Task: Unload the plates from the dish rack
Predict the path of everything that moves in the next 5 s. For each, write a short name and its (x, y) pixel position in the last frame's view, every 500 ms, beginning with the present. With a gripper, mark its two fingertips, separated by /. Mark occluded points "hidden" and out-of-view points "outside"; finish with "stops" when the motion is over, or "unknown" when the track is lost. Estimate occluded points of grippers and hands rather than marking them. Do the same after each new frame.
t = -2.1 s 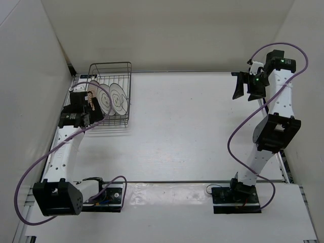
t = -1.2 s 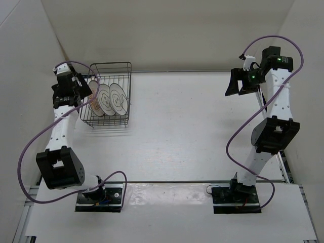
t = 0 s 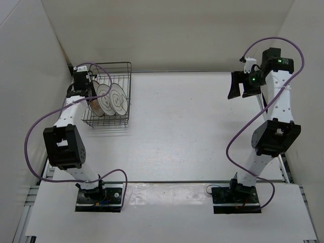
plate with orange sunburst pattern: (96, 98) (97, 98) (99, 94) (102, 79) (121, 75) (156, 118) (159, 136) (157, 146) (156, 147) (154, 149) (153, 149)
robot's left gripper: (86, 97)/(91, 96) (88, 96)/(90, 96) (91, 83)/(92, 84) (86, 66)/(87, 66) (111, 70)/(113, 70) (146, 116)/(147, 116) (148, 137)/(149, 137) (147, 142)/(148, 142) (140, 147)/(145, 147) (132, 145)/(142, 146) (128, 130)/(142, 135)
robot's right gripper: (229, 98)/(242, 97) (229, 98)/(243, 96) (229, 98)/(243, 96) (229, 98)/(243, 97) (230, 96)/(244, 95) (222, 95)/(235, 93) (220, 98)/(233, 96) (219, 100)/(232, 97) (219, 101)/(230, 98) (218, 104)/(229, 101) (217, 104)/(228, 102)

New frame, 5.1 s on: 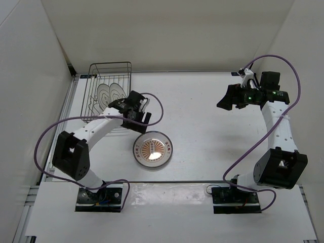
white plate with dark rim: (118, 99) (118, 99) (118, 99) (118, 99) (118, 98) (121, 81) (146, 74) (179, 103) (192, 133) (193, 141) (192, 141)
robot's left gripper: (129, 128)/(143, 133) (108, 87)/(123, 86) (106, 88)/(118, 86) (110, 94)/(115, 93) (111, 93)/(112, 93) (108, 80)/(109, 80) (123, 60)/(124, 60) (173, 105)/(173, 105) (185, 125)/(185, 125) (184, 132)/(185, 132) (182, 132)/(188, 131)
robot's right gripper: (217, 104)/(228, 102) (217, 105)/(228, 102) (217, 105)/(228, 102) (217, 107)/(228, 104) (217, 108)/(228, 105) (217, 108)/(228, 105) (216, 101)/(227, 99) (226, 101)/(241, 102) (233, 103)/(249, 104) (235, 104)/(251, 105) (235, 105)/(250, 106)

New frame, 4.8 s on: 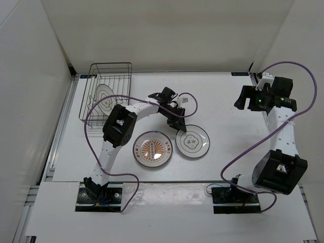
white plate with dark rim: (106, 100) (106, 100) (106, 100) (106, 100) (106, 100) (106, 100) (106, 100) (106, 100) (107, 100) (108, 98) (104, 78)
robot's left gripper: (184, 132)/(187, 132) (180, 133)/(188, 133) (175, 131)/(186, 133) (160, 103)/(173, 107) (102, 60)/(120, 61) (89, 93)/(106, 92) (94, 98)/(110, 95) (98, 101)/(111, 98) (99, 101)/(107, 99) (100, 99)/(102, 99) (96, 84)/(97, 84)
robot's right gripper: (236, 104)/(251, 105) (234, 105)/(249, 106) (233, 105)/(248, 107) (233, 106)/(248, 107) (232, 107)/(246, 109) stops

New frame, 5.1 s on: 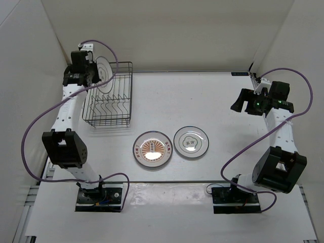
white plate with dark rim: (191, 142) (191, 142) (191, 142) (191, 142) (191, 142) (191, 142) (191, 141) (188, 139) (184, 134) stops
white plate with dark rim: (104, 75) (134, 52) (186, 98) (194, 124) (190, 136) (189, 137) (189, 138) (188, 138) (185, 134) stops
robot's left gripper: (96, 76)/(97, 76) (129, 43)/(130, 43) (176, 101)/(176, 101) (185, 123)/(185, 123) (181, 132)/(181, 132) (180, 132)/(182, 132) (177, 133)/(185, 134) (174, 133)/(186, 137) (171, 129)/(183, 135) (170, 127)/(182, 134) (165, 116)/(178, 124)
robot's right gripper: (232, 107)/(246, 110) (231, 103)/(244, 107) (232, 103)/(245, 106) (232, 105)/(246, 107) (232, 106)/(246, 109) (233, 106)/(246, 109) (232, 107)/(246, 109) (231, 107)/(245, 110) (231, 108)/(244, 110) (232, 108)/(245, 110) (235, 113)/(235, 113)

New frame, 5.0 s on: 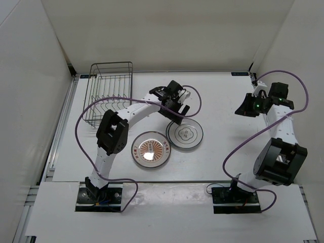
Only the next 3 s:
robot's left gripper: (166, 116)/(179, 124) (154, 121)/(168, 124) (155, 124)/(169, 127) (146, 119)/(161, 123) (138, 120)/(153, 124) (135, 114)/(150, 118) (112, 122)/(129, 125)
robot's right gripper: (236, 112)/(236, 112) (220, 129)/(220, 129) (209, 138)/(209, 138) (205, 137)/(205, 137) (199, 132)/(199, 132) (208, 114)/(212, 110) (219, 102)/(232, 98)

